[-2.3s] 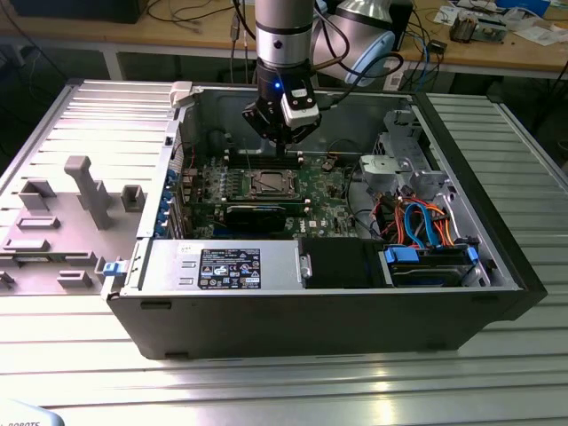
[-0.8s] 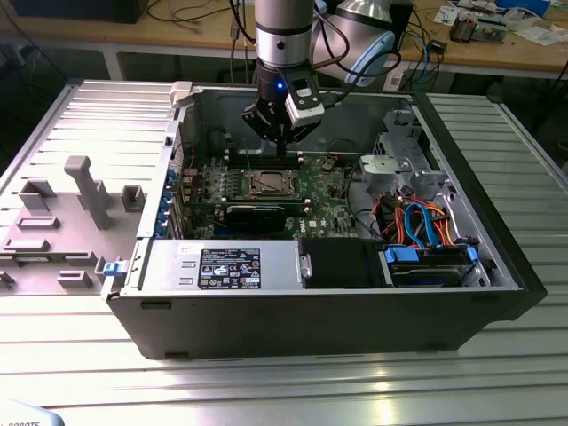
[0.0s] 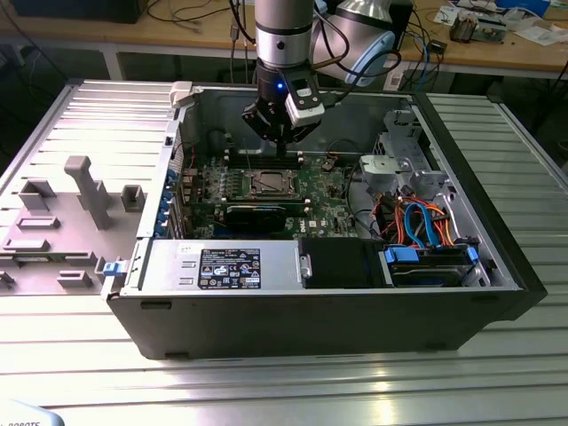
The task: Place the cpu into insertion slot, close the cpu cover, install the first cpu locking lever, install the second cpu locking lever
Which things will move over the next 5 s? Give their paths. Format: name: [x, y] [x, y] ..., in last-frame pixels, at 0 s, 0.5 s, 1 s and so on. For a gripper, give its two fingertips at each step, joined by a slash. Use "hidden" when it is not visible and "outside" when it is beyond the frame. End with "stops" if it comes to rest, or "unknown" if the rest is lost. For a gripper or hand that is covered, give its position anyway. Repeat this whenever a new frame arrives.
gripper: [281, 157]/[281, 157] [281, 157]/[281, 157] [278, 157]/[278, 157] [276, 157]/[276, 157] [272, 157]/[271, 157] [265, 157]/[265, 157] [259, 157]/[258, 157] [249, 156]/[248, 156] [242, 156]/[241, 156] [238, 156]/[237, 156] [236, 154]/[236, 154]

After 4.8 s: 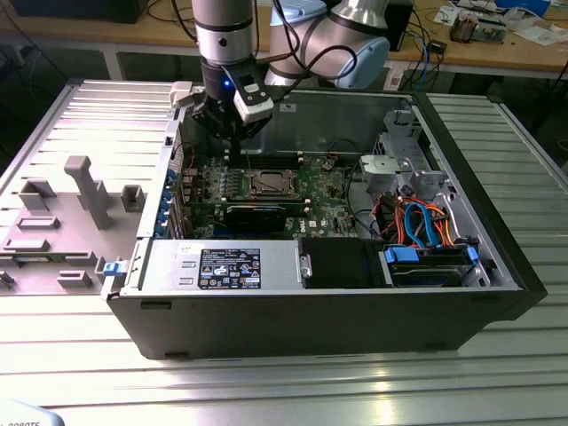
metal cpu locking lever: [248, 155] [248, 155] [248, 155] [248, 155] [248, 155] [256, 156] [263, 158] [267, 162] stops
gripper: [237, 155]/[236, 155] [237, 152]/[236, 152] [237, 150]/[237, 150] [239, 149]/[239, 149] [242, 149]/[242, 149] [248, 149]/[248, 149] [254, 149]/[254, 149] [255, 149]/[255, 149] [256, 149]/[255, 149] [258, 151]/[258, 151] [260, 153]/[259, 153]

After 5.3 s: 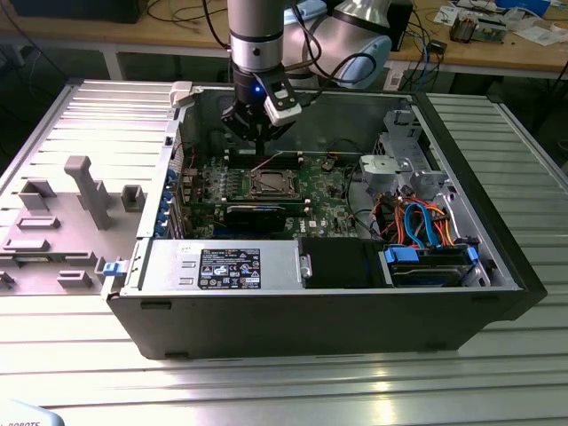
gripper: [260, 155]/[260, 155] [260, 156]/[260, 156] [260, 156]/[260, 156] [261, 156]/[261, 156] [264, 156]/[263, 156] [266, 156]/[266, 156] [268, 156]/[267, 156] [269, 156]/[269, 156] stops

